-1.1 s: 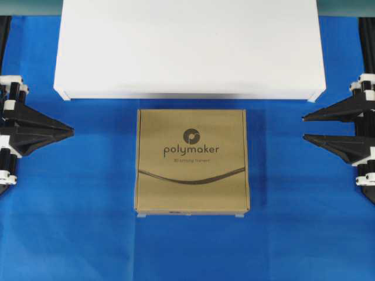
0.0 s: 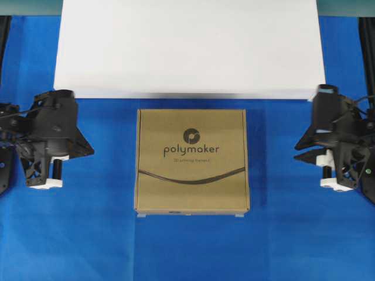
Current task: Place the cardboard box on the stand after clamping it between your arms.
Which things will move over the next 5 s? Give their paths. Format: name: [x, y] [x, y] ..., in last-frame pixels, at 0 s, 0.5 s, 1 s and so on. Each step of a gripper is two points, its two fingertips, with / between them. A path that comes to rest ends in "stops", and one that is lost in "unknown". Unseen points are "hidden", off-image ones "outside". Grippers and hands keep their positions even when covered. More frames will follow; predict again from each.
brown cardboard box: [192, 162] [192, 162] [192, 162] [192, 161] [191, 161] [191, 158] [194, 143] [194, 137] [195, 136] [196, 131] [197, 107]
robot's left gripper: [97, 148]/[96, 152] [100, 133]/[97, 173] [117, 141]/[115, 180] [141, 144]/[138, 181] [147, 144]/[144, 180] [151, 142]/[148, 179] [150, 121]/[147, 163] [145, 115]/[143, 158] [146, 114]/[144, 157] [147, 111]/[145, 156] [147, 84]/[146, 126]
robot's right gripper: [291, 153]/[291, 150] [288, 176]/[291, 138] [266, 176]/[269, 140] [238, 176]/[242, 141] [233, 175]/[235, 140] [235, 173]/[237, 137] [244, 162]/[246, 122] [244, 152]/[247, 108] [249, 153]/[251, 110] [250, 153]/[252, 110] [246, 123]/[249, 82]

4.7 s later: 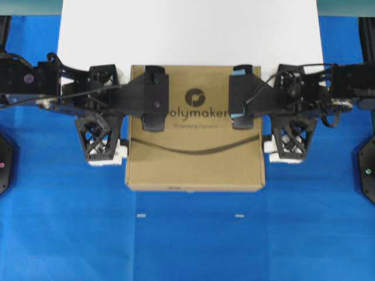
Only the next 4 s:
brown cardboard box: [195, 128] [198, 95] [197, 63] [197, 37] [197, 30] [197, 38] [199, 35] stops
robot's left gripper: [147, 105]/[146, 149] [147, 74]/[147, 114] [151, 37]/[154, 77] [154, 9]/[159, 47] [155, 1]/[161, 39] [151, 7]/[156, 45] [147, 4]/[154, 41] [130, 10]/[139, 46] [97, 6]/[110, 44]
robot's right gripper: [248, 147]/[250, 105] [245, 111]/[248, 70] [246, 79]/[250, 41] [244, 49]/[249, 12] [242, 44]/[246, 8] [245, 53]/[249, 18] [250, 46]/[256, 12] [258, 46]/[263, 11] [285, 43]/[296, 7]

